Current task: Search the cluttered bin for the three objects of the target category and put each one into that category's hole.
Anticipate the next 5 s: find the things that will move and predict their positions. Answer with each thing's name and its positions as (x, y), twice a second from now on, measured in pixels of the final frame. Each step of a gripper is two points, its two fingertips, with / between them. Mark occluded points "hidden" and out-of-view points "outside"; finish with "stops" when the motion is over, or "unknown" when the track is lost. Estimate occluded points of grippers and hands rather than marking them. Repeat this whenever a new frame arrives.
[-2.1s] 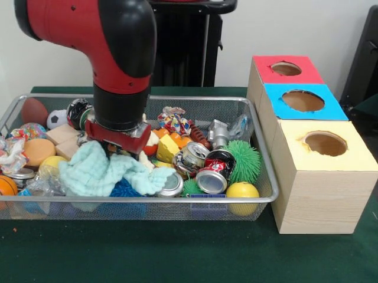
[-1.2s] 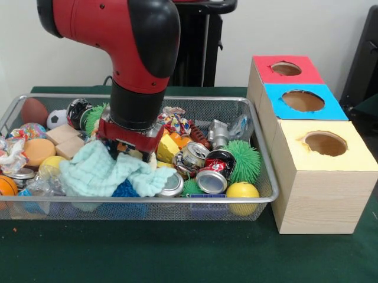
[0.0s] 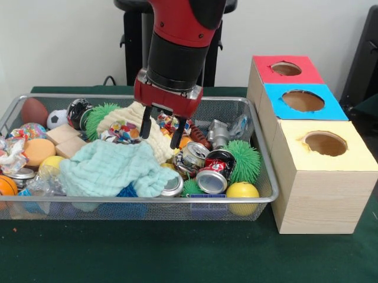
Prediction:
gripper: (167, 146)/(144, 139) (166, 145)/(144, 138) (156, 146)/(135, 138) (123, 142)/(102, 133) (107, 135)/(86, 126) (102, 136)/(82, 126) (107, 139)/(86, 130) (118, 144)/(97, 135) (146, 151)/(125, 143) (155, 152)/(133, 144) (159, 143)/(137, 135)

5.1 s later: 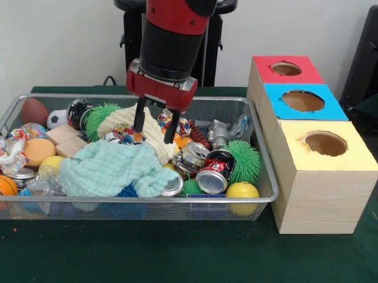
gripper: (160, 142)/(138, 134) (162, 137)/(139, 129) (164, 135)/(142, 127) (178, 132)/(157, 125) (190, 126)/(169, 119) (187, 124)/(167, 116) (176, 128)/(156, 120) (172, 146)/(152, 138) (180, 156)/(160, 148) (200, 159)/(179, 150) (210, 179)/(190, 168)

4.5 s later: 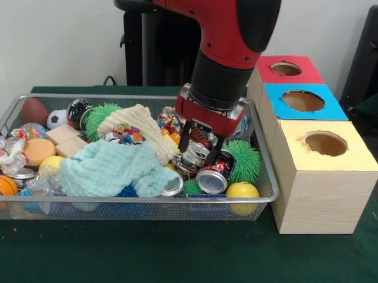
gripper: (203, 162)/(182, 153) (211, 180)/(190, 169) (215, 186)/(194, 176) (219, 191)/(199, 181) (211, 188)/(201, 183) (192, 185)/(192, 185) (166, 180)/(166, 180) (143, 171)/(143, 171) (154, 171)/(154, 171) (184, 171)/(184, 171) (196, 169)/(196, 169)

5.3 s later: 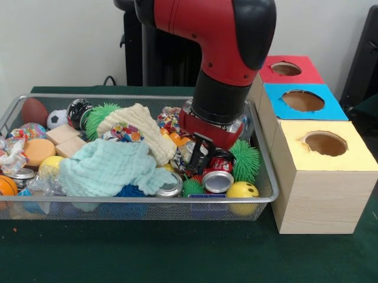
mint green cloth: (111, 168) (111, 168) (110, 168) (98, 166) (91, 164) (84, 164) (77, 163) (72, 163) (72, 163) (81, 165) (98, 163)
cream cloth: (139, 131) (139, 131) (138, 132) (130, 133) (127, 132) (123, 131) (120, 126) (123, 134) (125, 137) (131, 142) (139, 143)
crumpled multicoloured paper: (123, 135) (123, 135) (121, 134) (92, 129) (80, 125) (75, 122) (74, 122) (72, 123) (73, 123) (80, 125) (89, 126)
gripper: (197, 170)/(193, 168) (194, 171)/(175, 162) (179, 171)/(161, 161) (130, 158)/(113, 148) (112, 149)/(94, 139) (97, 151)/(80, 141) (75, 152)/(58, 143) (61, 152)/(45, 144) (63, 152)/(46, 145) (93, 156)/(74, 149) (140, 155)/(119, 149)

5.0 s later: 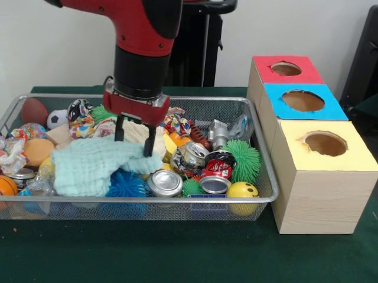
mint green cloth: (98, 163) (98, 163) (92, 162) stops
crumpled multicoloured paper: (89, 126) (88, 126) (84, 123) stops
gripper: (138, 155)/(117, 149) (142, 152)/(121, 146) (127, 150)/(106, 143) (97, 116)/(78, 109) (77, 88)/(60, 80) (108, 101)/(89, 94) (127, 111)/(108, 105) (135, 121)/(115, 115) (133, 133)/(112, 127) (131, 151)/(111, 145) (133, 160)/(113, 153)

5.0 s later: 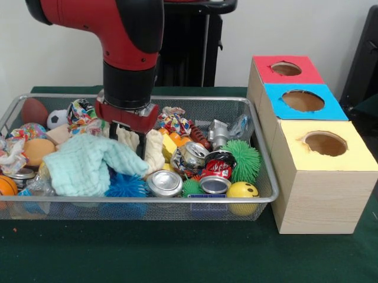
mint green cloth: (89, 163) (89, 163) (90, 164) (90, 164) (90, 164) (90, 164) (91, 162) (104, 152) (123, 146) (132, 146) (132, 145)
cream cloth: (137, 149) (137, 149) (139, 150) (139, 150) (138, 150) (136, 148) (138, 141) (152, 126) (177, 116) (189, 113) (187, 112)
gripper: (133, 160)/(113, 154) (132, 162)/(113, 156) (136, 163)/(117, 157) (136, 163)/(116, 157) (133, 163)/(113, 157) (122, 161)/(122, 161) (123, 154)/(123, 154) (143, 113)/(143, 113) (175, 94)/(175, 94) (188, 91)/(188, 91) (182, 89)/(182, 89)

